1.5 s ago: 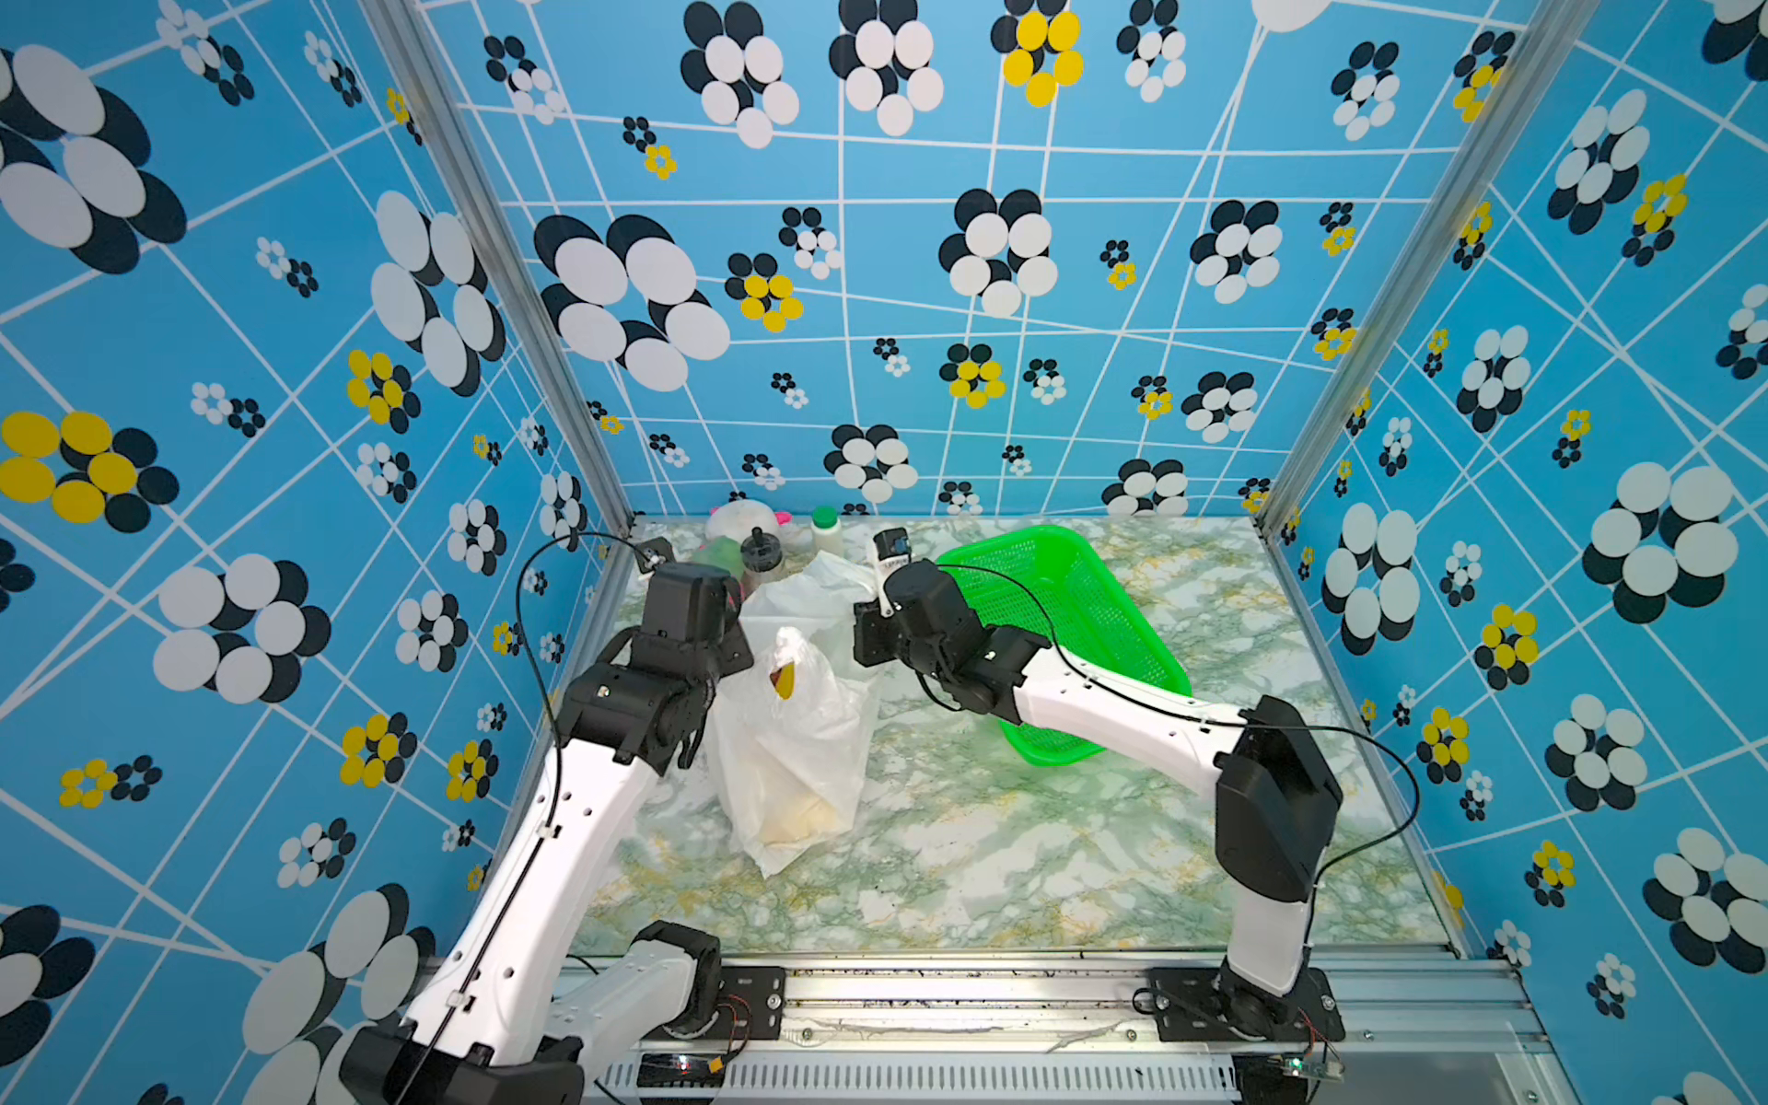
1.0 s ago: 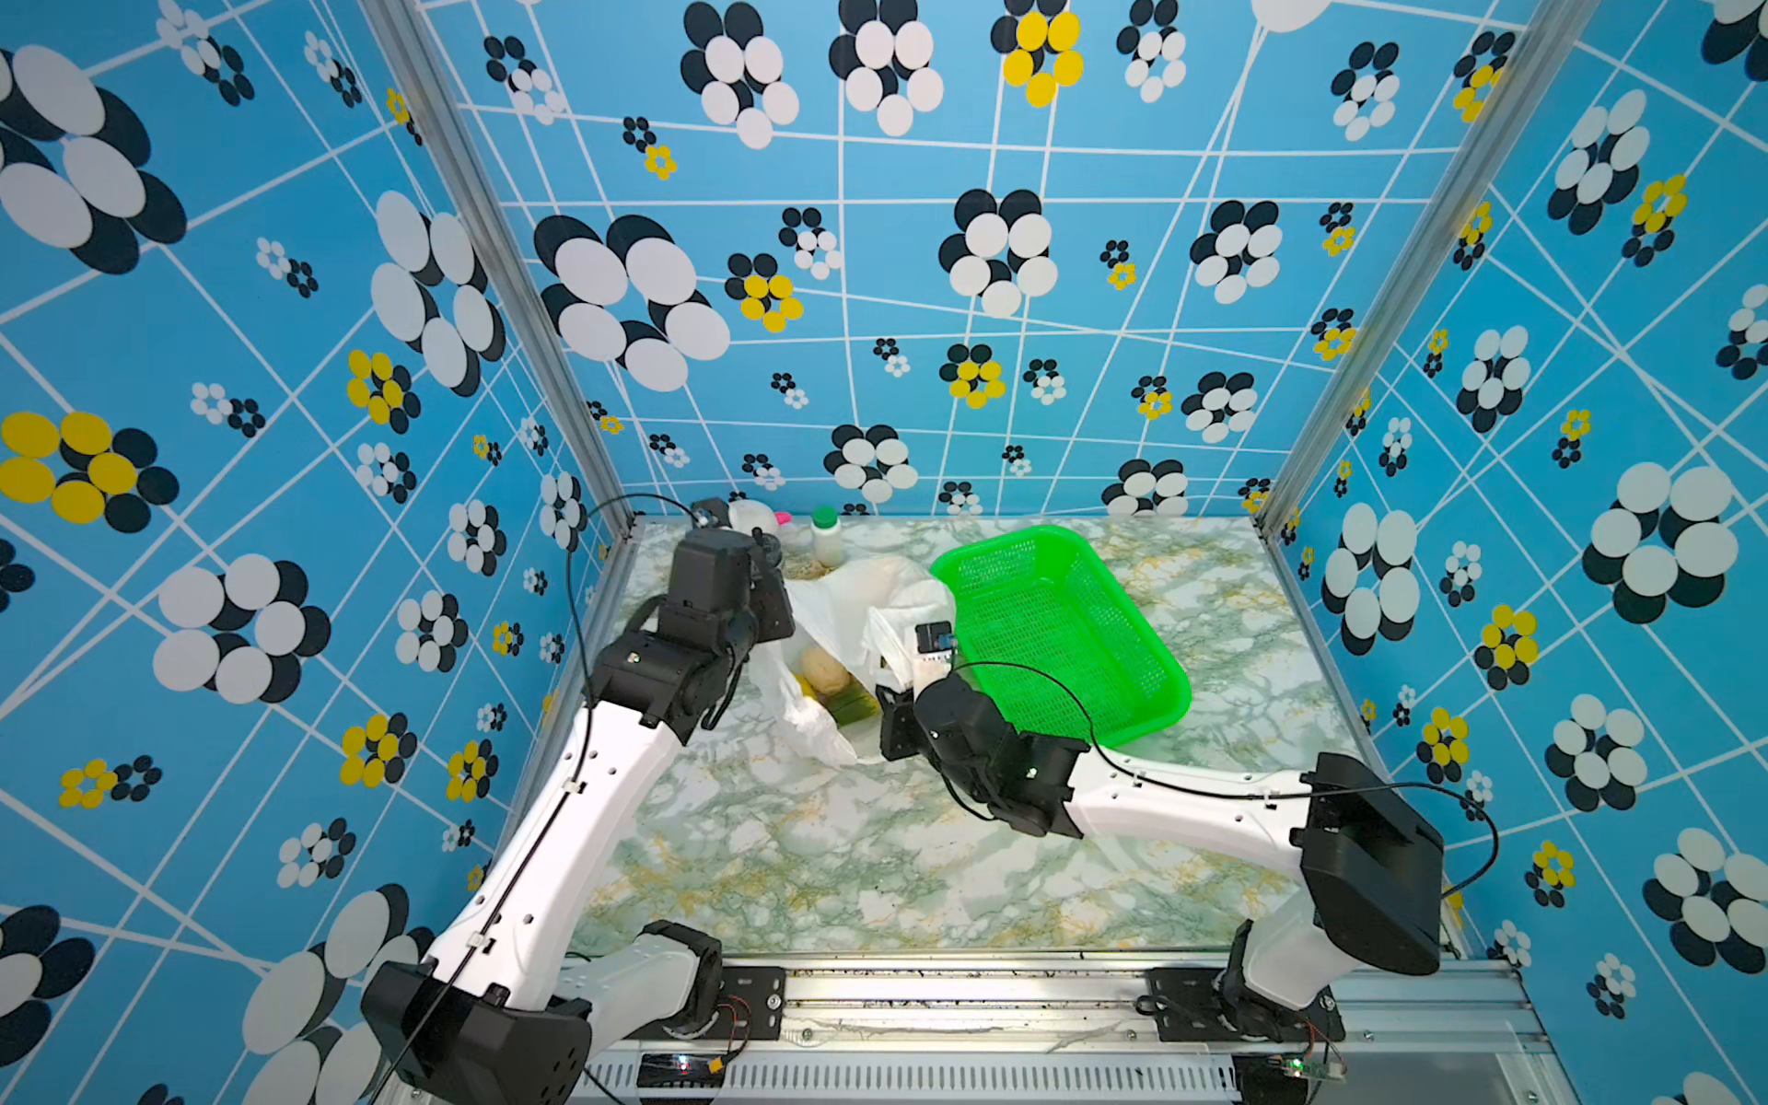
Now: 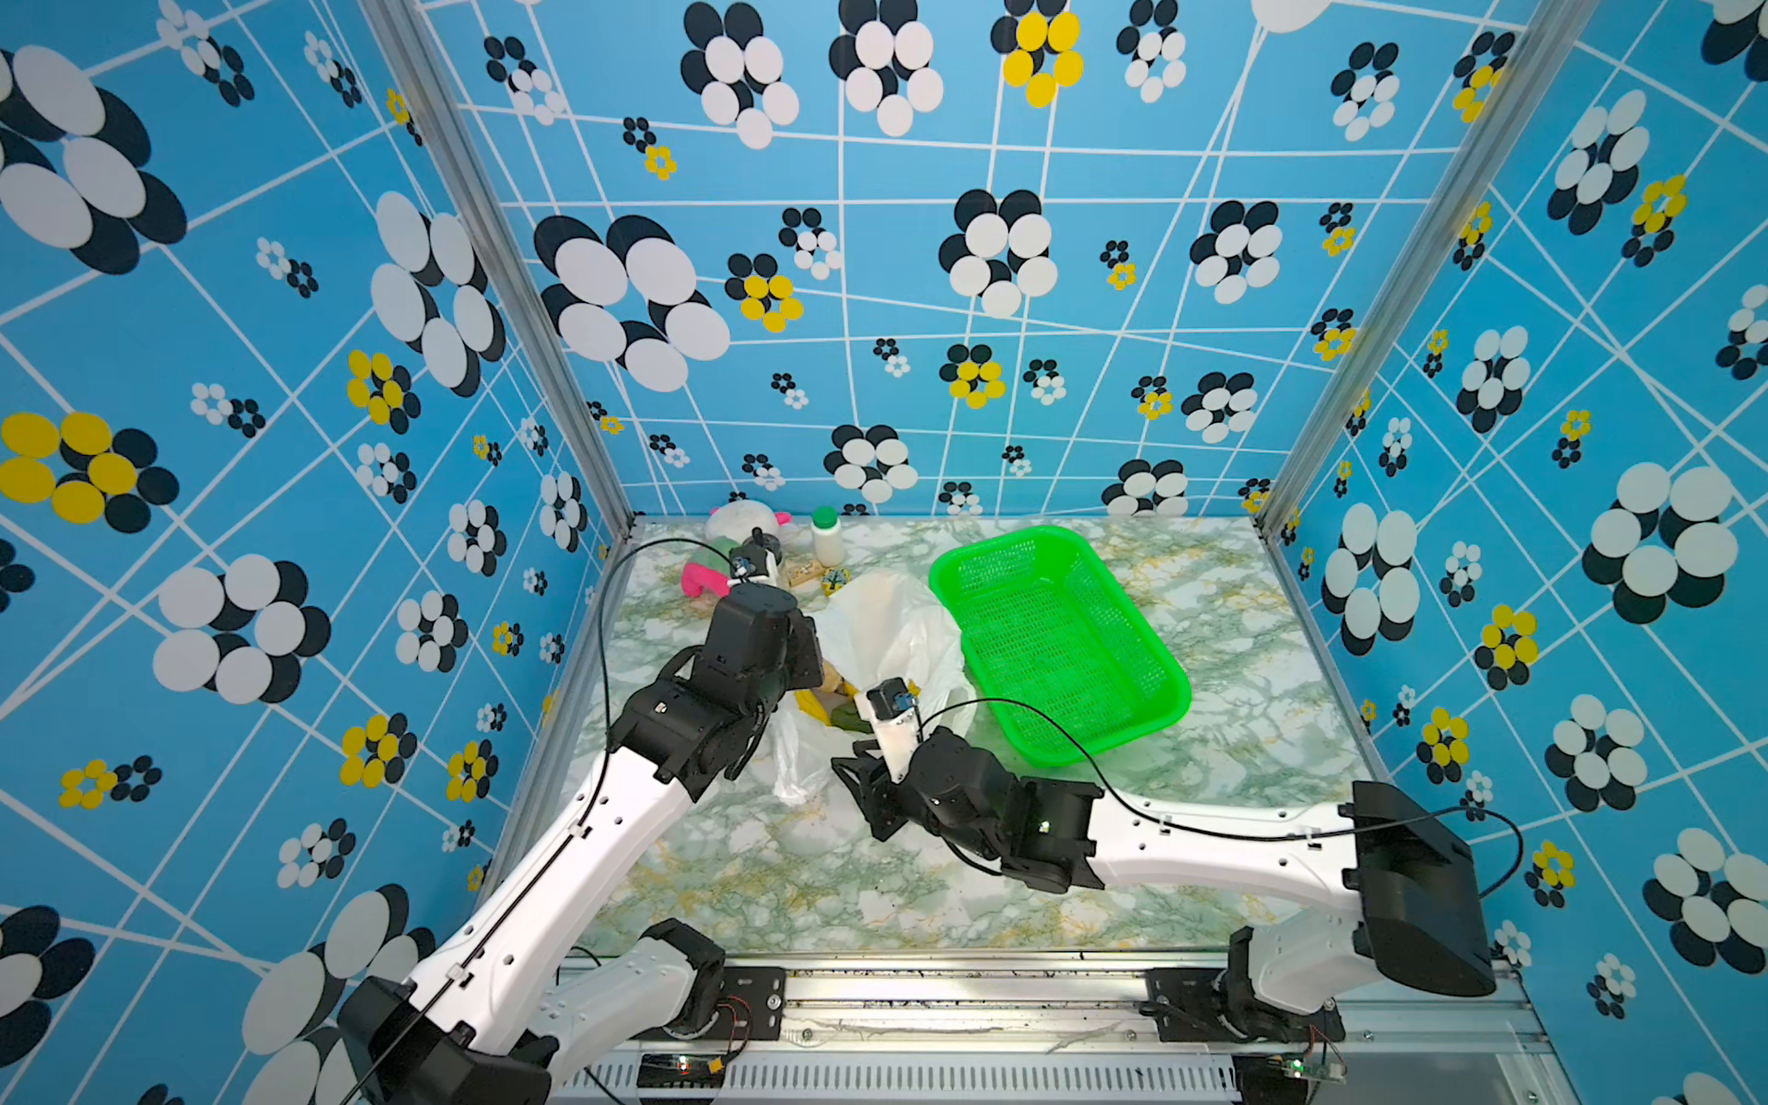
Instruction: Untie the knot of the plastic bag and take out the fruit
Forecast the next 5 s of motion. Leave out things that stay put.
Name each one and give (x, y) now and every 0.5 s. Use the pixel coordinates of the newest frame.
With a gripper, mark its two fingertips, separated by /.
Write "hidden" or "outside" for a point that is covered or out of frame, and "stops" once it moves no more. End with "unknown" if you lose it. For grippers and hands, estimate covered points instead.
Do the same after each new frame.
white plastic bag: (867, 677) (860, 675) (854, 674) (856, 671) (843, 663) (854, 677) (863, 711) (869, 725) stops
green and orange papaya: (837, 707) (843, 682) (848, 657) (843, 655) (845, 644) (852, 671) (843, 708) (856, 751) (872, 771) (881, 787) (881, 798)
robot's left gripper: (793, 625)/(793, 625) (794, 612)/(794, 612) (796, 617)/(796, 617) (798, 622)/(798, 622) (801, 618)/(801, 618) (791, 598)/(791, 598) (774, 643)/(774, 643) (759, 695)/(759, 695) (771, 695)/(771, 695) (775, 684)/(775, 684) (778, 681)/(778, 681)
robot's right gripper: (834, 763)/(852, 750) (832, 718)/(846, 712) (878, 676)/(941, 659) (871, 664)/(933, 643) (875, 634)/(925, 615) (839, 745)/(883, 715) (826, 776)/(886, 738) (850, 734)/(911, 706) (851, 725)/(905, 704) (864, 769)/(920, 745) (859, 782)/(909, 761)

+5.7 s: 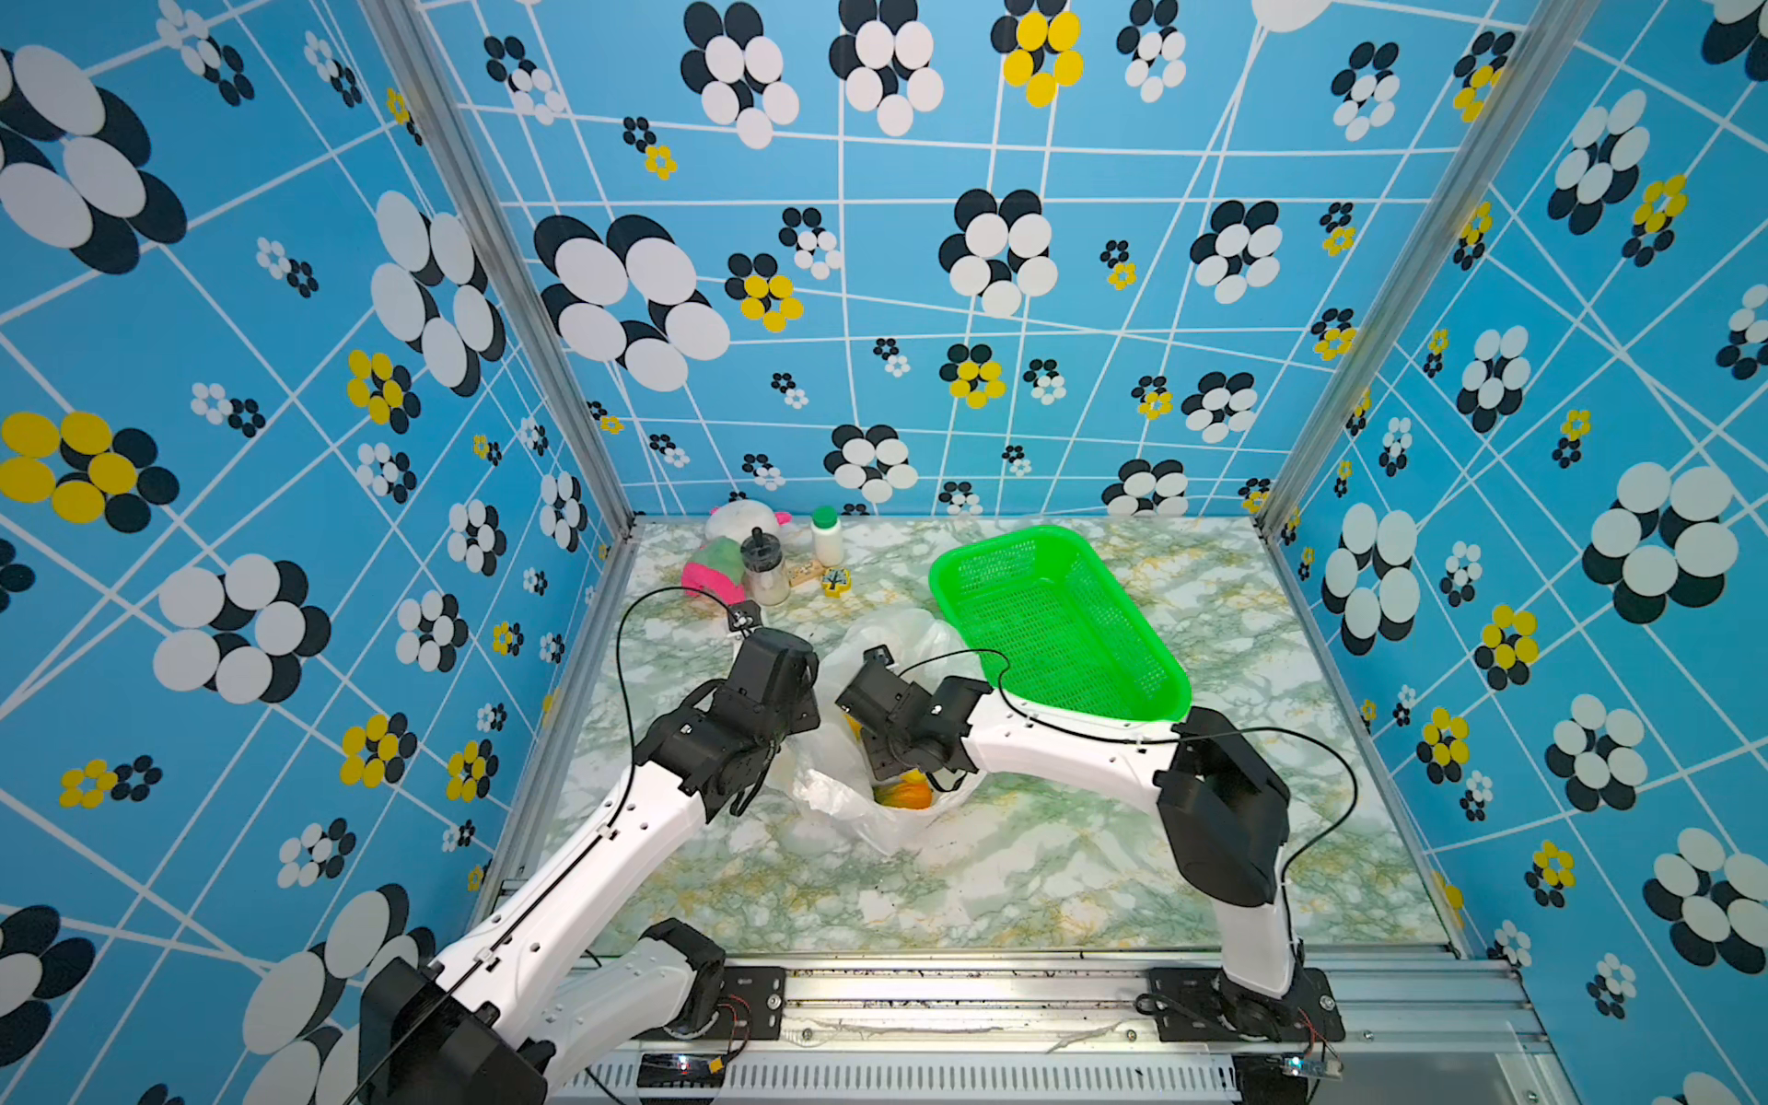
white plastic bag: (881, 732) (892, 739) (898, 736) (906, 735) (906, 735) (909, 735) (909, 735) (911, 739) (918, 753) stops
green plastic basket: (1058, 641) (1058, 641) (1058, 641) (1058, 641) (1058, 641) (1068, 646) (1084, 653) stops
yellow mango: (854, 724) (898, 688) (970, 660) (1071, 622) (1074, 666) (1129, 702) hidden hidden hidden (1155, 704) (1155, 704)
green and orange papaya: (901, 790) (876, 719) (876, 721) (876, 721) (876, 721) (876, 721) (876, 719) (878, 724) (887, 742) stops
robot's left gripper: (783, 681)/(783, 681) (784, 684)/(784, 684) (783, 683)/(783, 683) (790, 684)/(790, 684) (793, 684)/(793, 684) (795, 683)/(795, 683) (796, 682)/(796, 682) (818, 688)/(818, 688) (843, 722)/(843, 722) (845, 747)/(845, 747) (850, 747)/(850, 747)
robot's right gripper: (881, 746)/(906, 736) (884, 707)/(907, 698) (923, 684)/(944, 676) (1093, 619)/(1116, 624) (1060, 654)/(1081, 657) (1098, 687)/(1147, 698) (1119, 680)/(1182, 704) (959, 702)/(993, 688) (914, 833)/(939, 812) (915, 867)/(965, 826) (915, 812)/(963, 786)

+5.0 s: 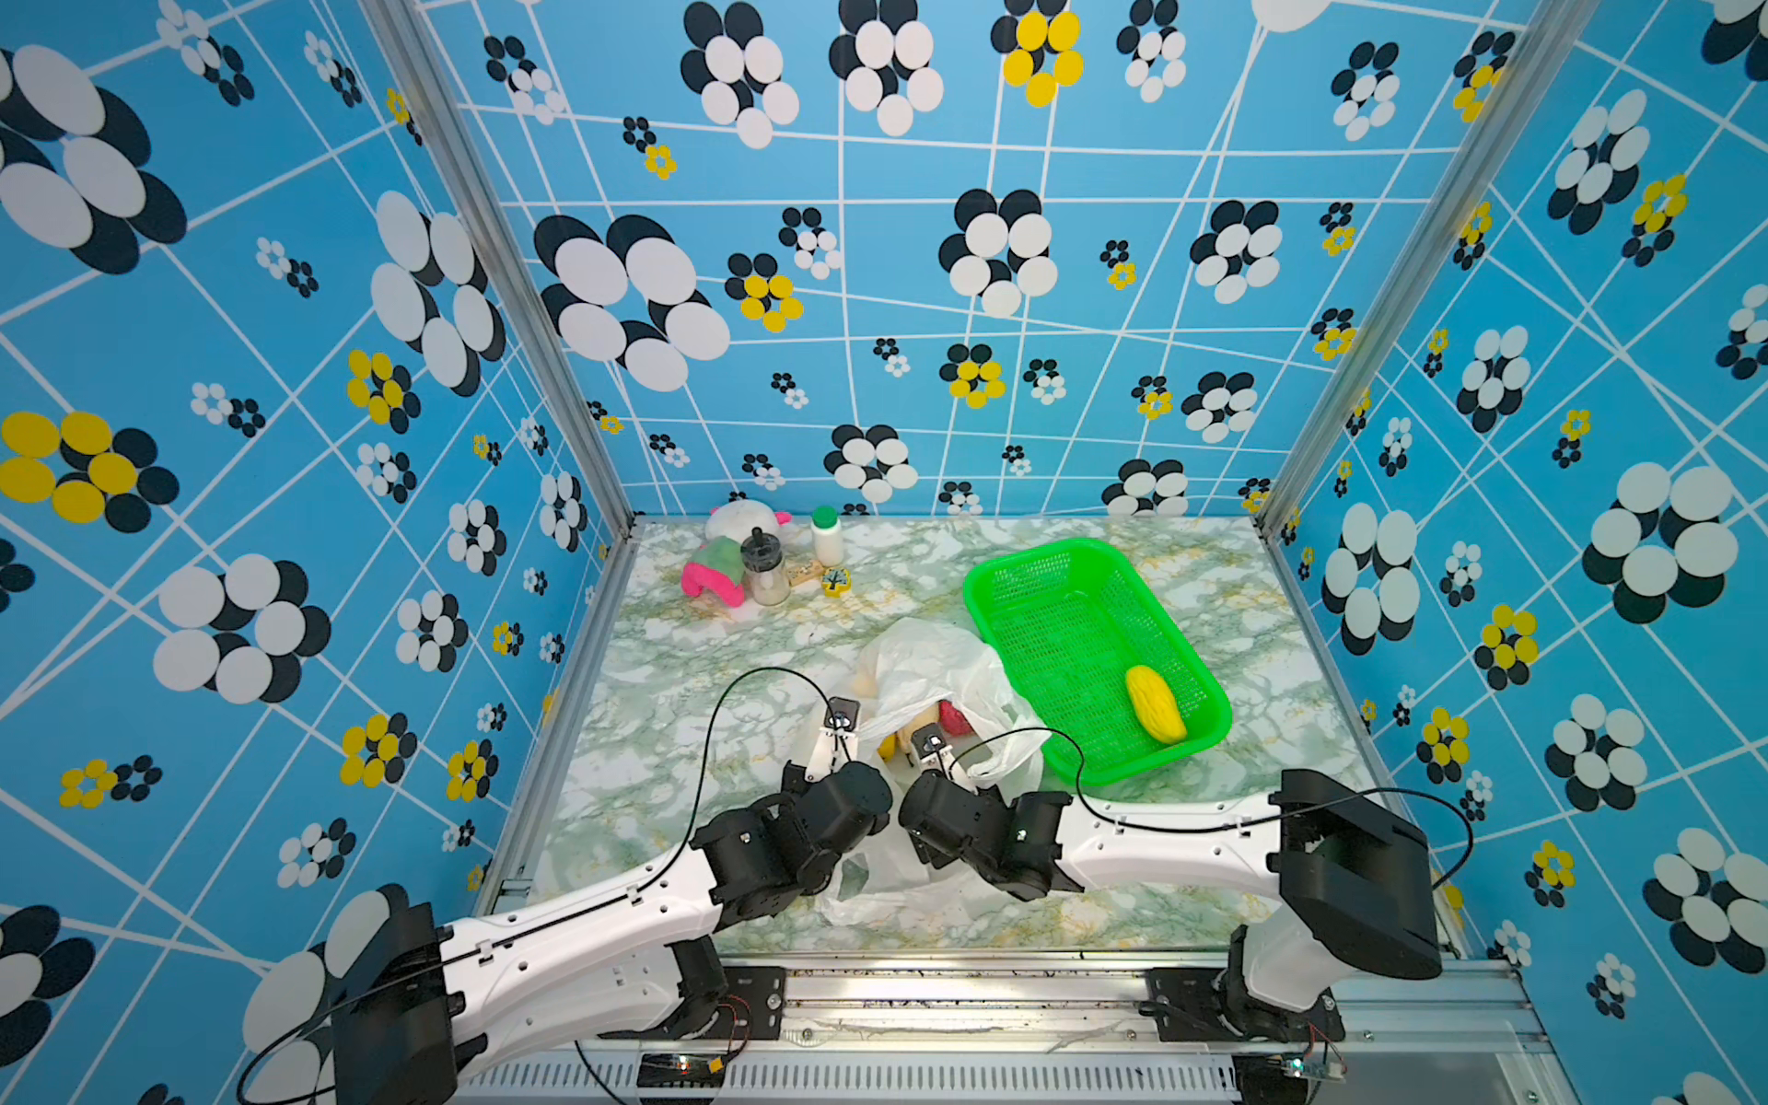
white plastic bag: (925, 757) (934, 785) (891, 735) (870, 698) (870, 709) (869, 722) (879, 724) (884, 724) (878, 725) (863, 732) (849, 741)
green and orange papaya: (898, 746) (895, 779) (877, 777) hidden hidden hidden hidden hidden hidden hidden hidden
pale beige pear: (914, 727) (876, 707) (824, 691) (789, 680) (787, 680) (787, 680) (792, 683) (796, 685) (796, 685) (792, 683) (779, 690)
robot's left gripper: (849, 747)/(849, 747) (842, 744)/(842, 744) (811, 735)/(811, 735) (796, 717)/(796, 717) (794, 737)/(794, 737) (793, 733)/(793, 733) (789, 740)/(789, 740) (789, 740)/(789, 740) (789, 741)/(789, 741) (786, 744)/(786, 744) (761, 757)/(761, 757)
robot's right gripper: (912, 814)/(958, 788) (891, 862)/(941, 825) (854, 766)/(910, 744) (840, 743)/(894, 715) (821, 822)/(869, 778) (834, 835)/(884, 790) (860, 807)/(909, 768) (871, 795)/(904, 773) (849, 817)/(889, 786) (803, 817)/(847, 782) (814, 857)/(859, 809)

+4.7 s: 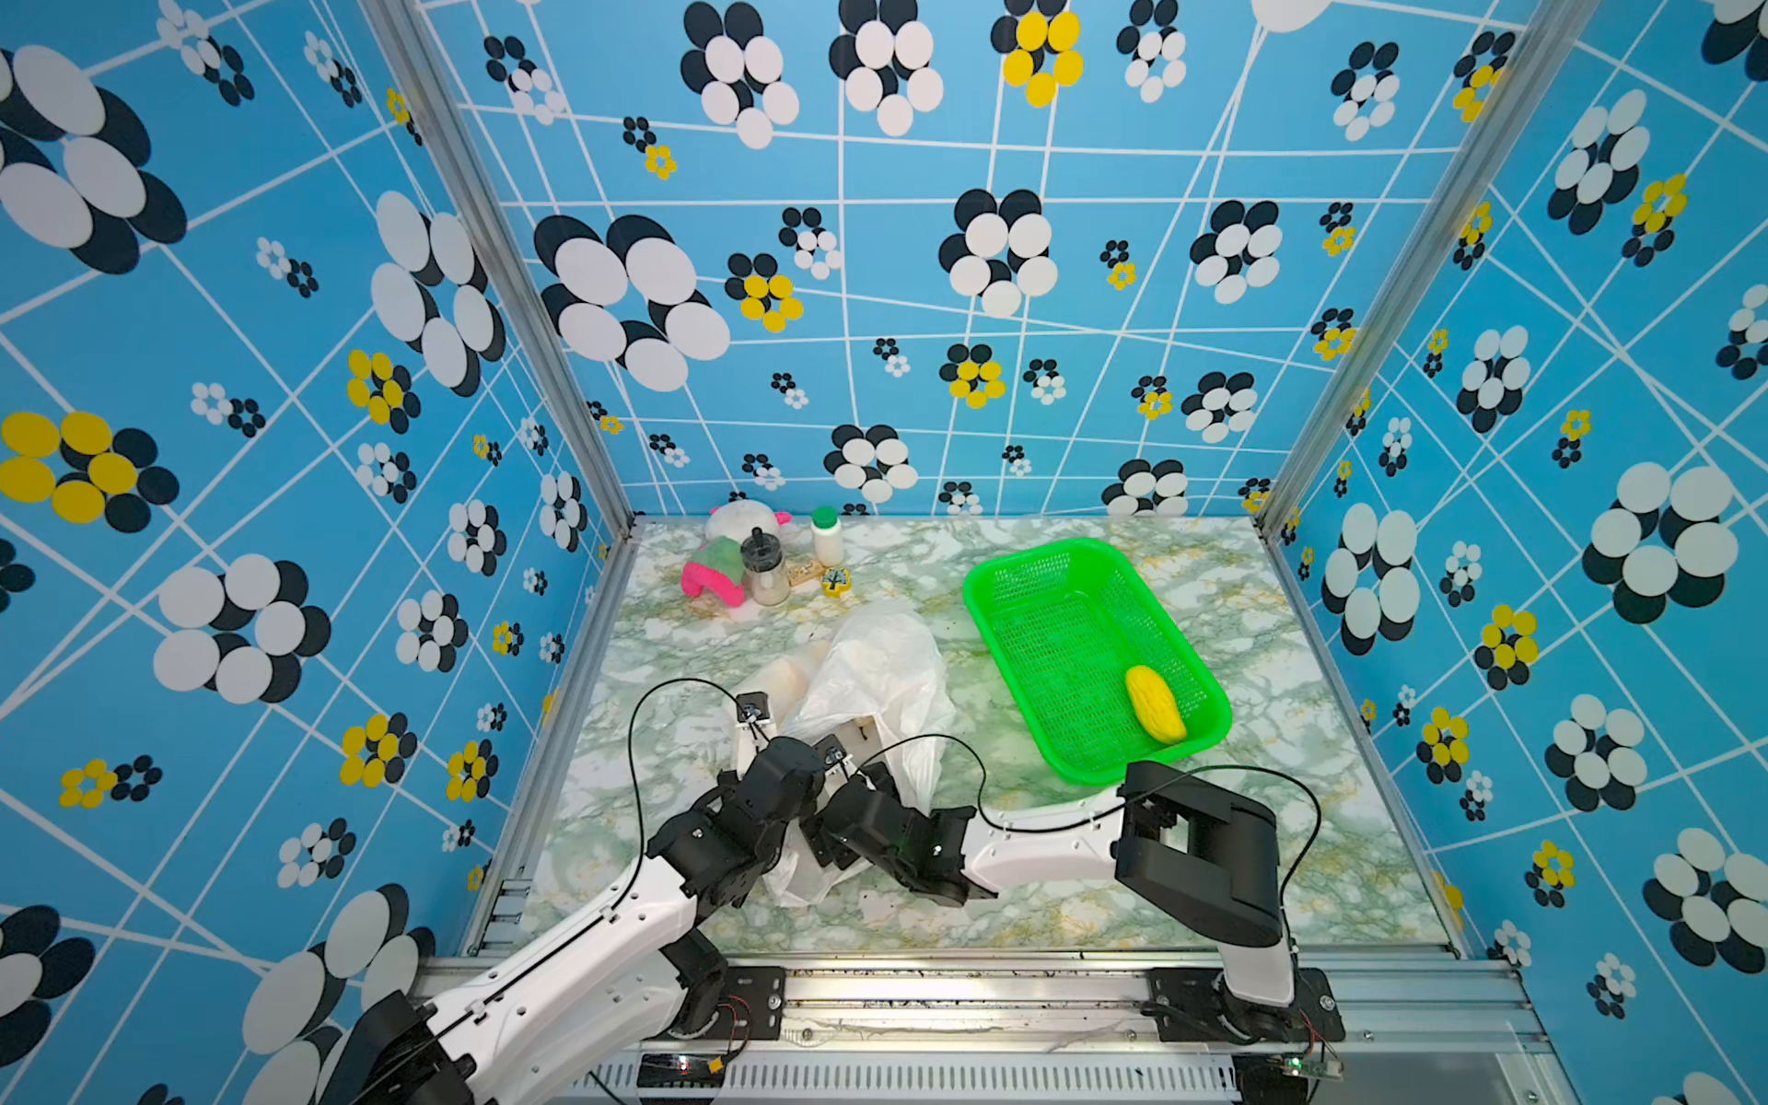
white plastic bag: (856, 735) (844, 745) stops
green and orange papaya: hidden hidden (789, 838) (783, 840) (774, 829) (778, 809) (781, 801) (778, 807) (776, 808) (785, 798) (814, 799)
pale beige pear: (790, 682) (771, 694) (755, 707) (747, 712) (743, 712) (743, 709) (743, 707) (743, 707) (743, 707) (745, 706) (758, 697)
robot's left gripper: (779, 748)/(779, 748) (751, 761)/(751, 761) (728, 785)/(728, 785) (717, 793)/(717, 793) (710, 779)/(710, 779) (716, 774)/(716, 774) stops
robot's right gripper: (802, 817)/(849, 780) (820, 872)/(862, 821) (805, 859)/(827, 832) (789, 868)/(818, 823) (763, 865)/(801, 809) (776, 836)/(796, 809) (779, 816)/(812, 777) (752, 820)/(781, 782) (757, 827)/(787, 790) (776, 816)/(794, 795) (819, 815)/(836, 795)

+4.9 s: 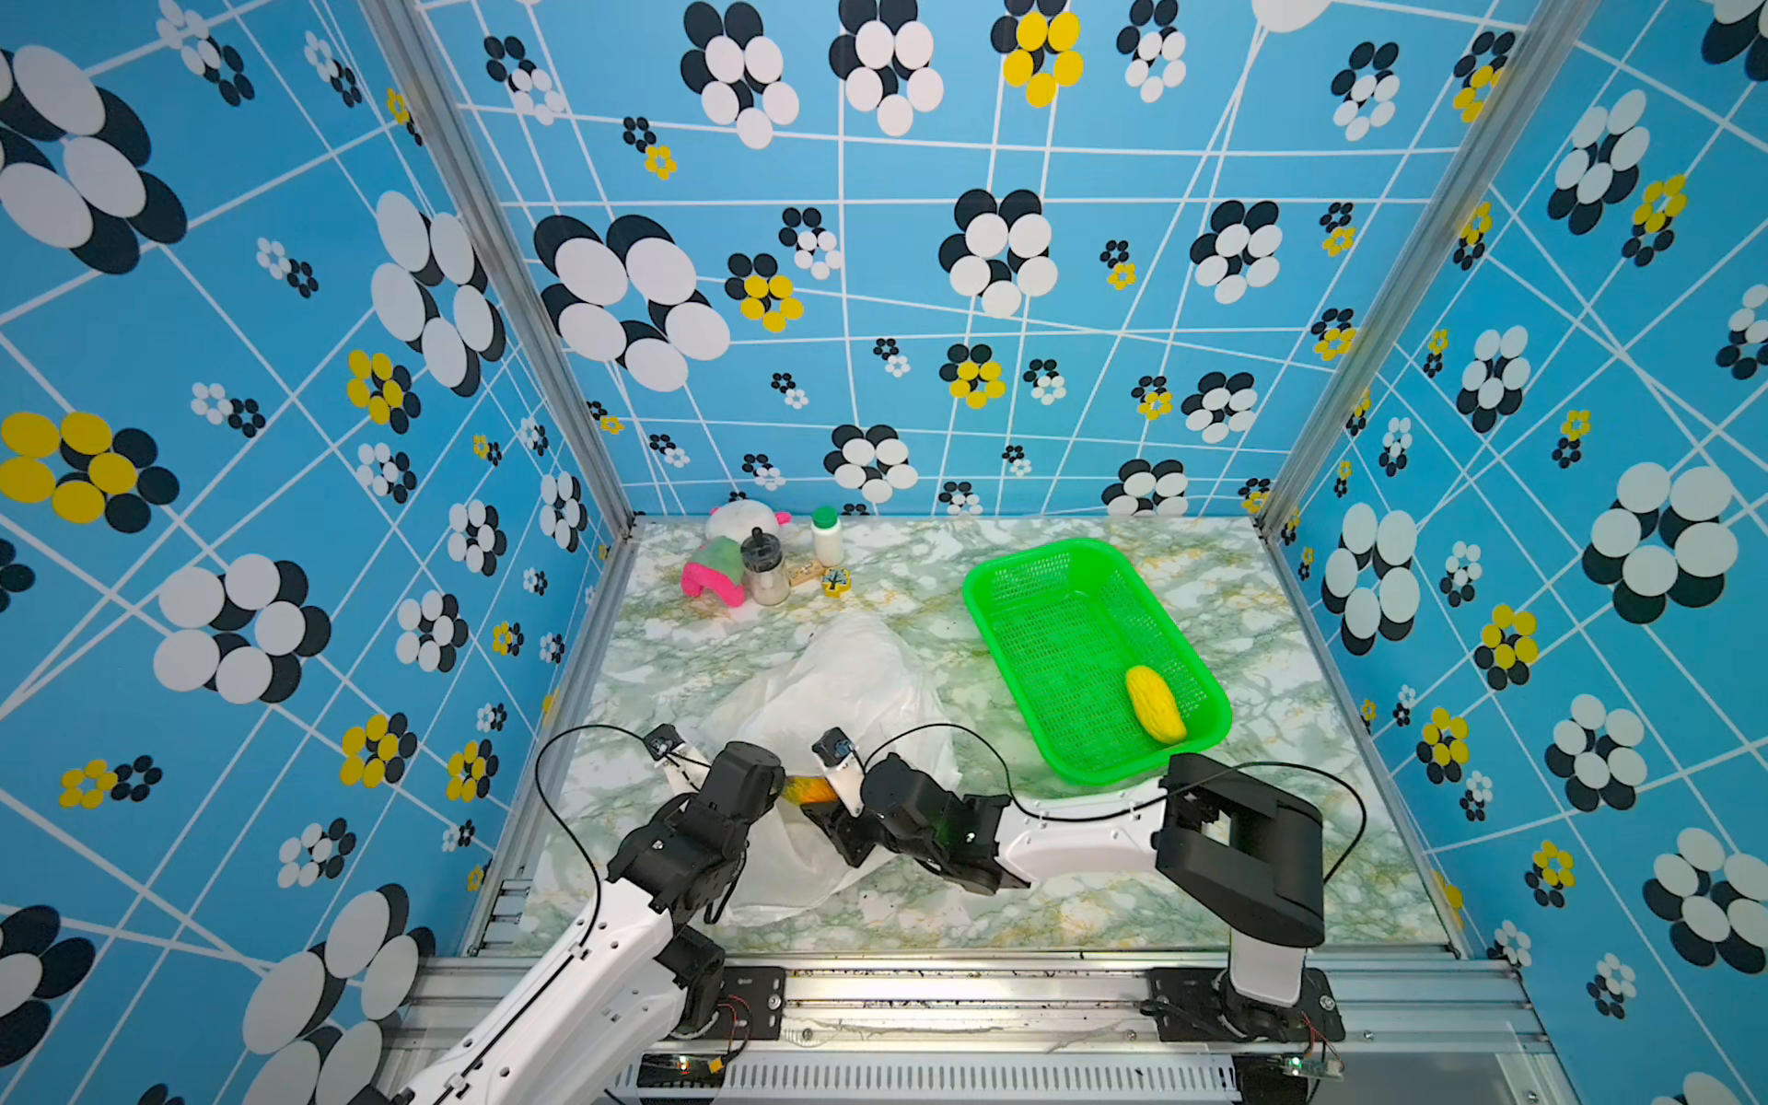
white plastic bag: (831, 751) (845, 746) (851, 751) (860, 750) (867, 749) (870, 749) (864, 748) (850, 743) stops
green and orange papaya: (804, 790) (854, 834) (972, 704) (1045, 687) (1088, 677) hidden hidden (1100, 688) stops
pale beige pear: (751, 702) (784, 680) stops
robot's left gripper: (724, 776)/(724, 776) (755, 726)/(755, 726) (764, 750)/(764, 750) (788, 715)/(788, 715) (789, 722)/(789, 722) (789, 723)/(789, 723) (792, 724)/(792, 724) (801, 725)/(801, 725) (791, 716)/(791, 716) stops
robot's right gripper: (804, 808)/(822, 788) (872, 868)/(886, 846) (972, 741)/(994, 729) (1091, 685)/(1117, 688) (1067, 692)/(1092, 696) (1078, 697)/(1112, 703) (1084, 680)/(1147, 693) (887, 817)/(904, 799) (822, 821)/(839, 802) (819, 842)/(839, 817) (822, 774)/(859, 752)

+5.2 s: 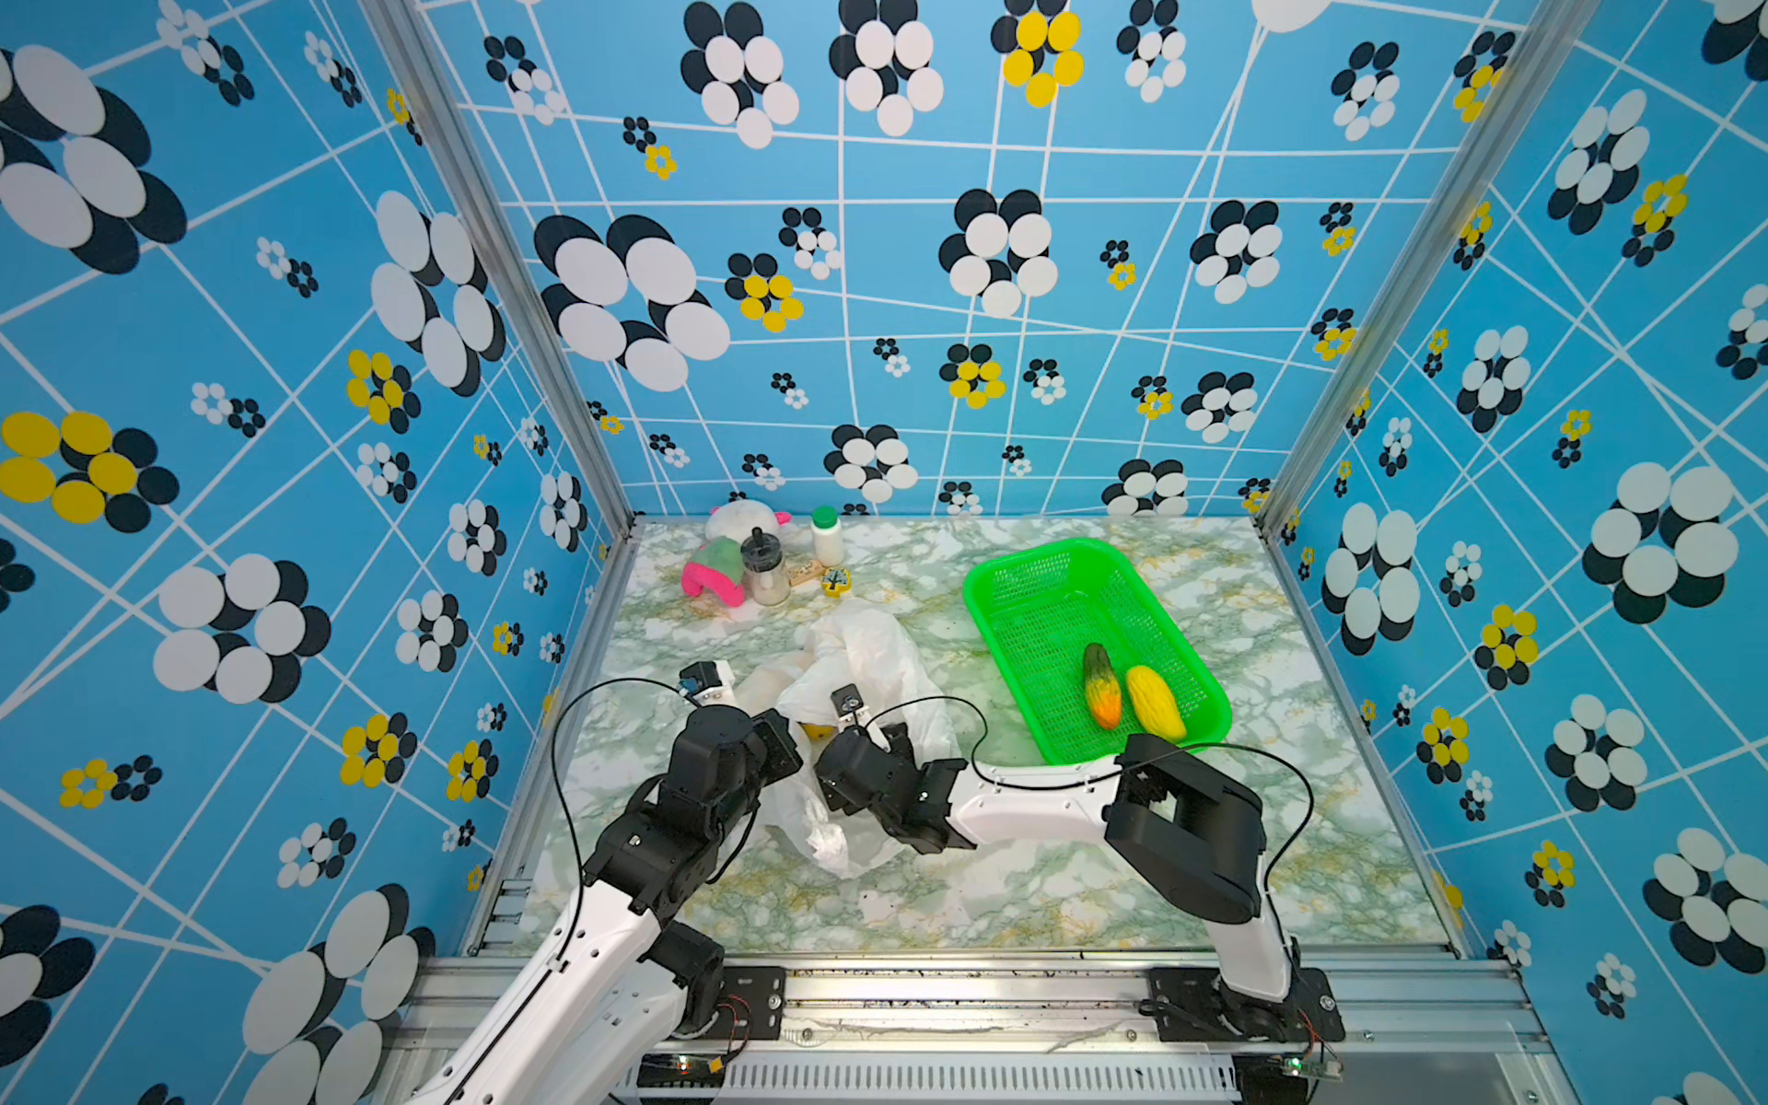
white plastic bag: (848, 735) (851, 729) (840, 707) (840, 682) (837, 677) (840, 691) (819, 716) (817, 750) (807, 764) stops
robot's left gripper: (783, 712)/(783, 712) (784, 714)/(784, 714) (786, 713)/(786, 713) (757, 650)/(757, 650) (767, 636)/(767, 636) (757, 695)/(757, 695) (733, 725)/(733, 725) (713, 764)/(713, 764) (714, 764)/(714, 764) (695, 780)/(762, 747) (704, 791)/(764, 752)
robot's right gripper: (826, 760)/(880, 734) (818, 720)/(879, 700) (811, 699)/(867, 683) (801, 686)/(858, 665) (816, 667)/(848, 657) (835, 681)/(850, 675) (831, 710)/(845, 703) (790, 798)/(818, 776) (750, 856)/(791, 813) (749, 782)/(794, 749) (794, 775)/(824, 757)

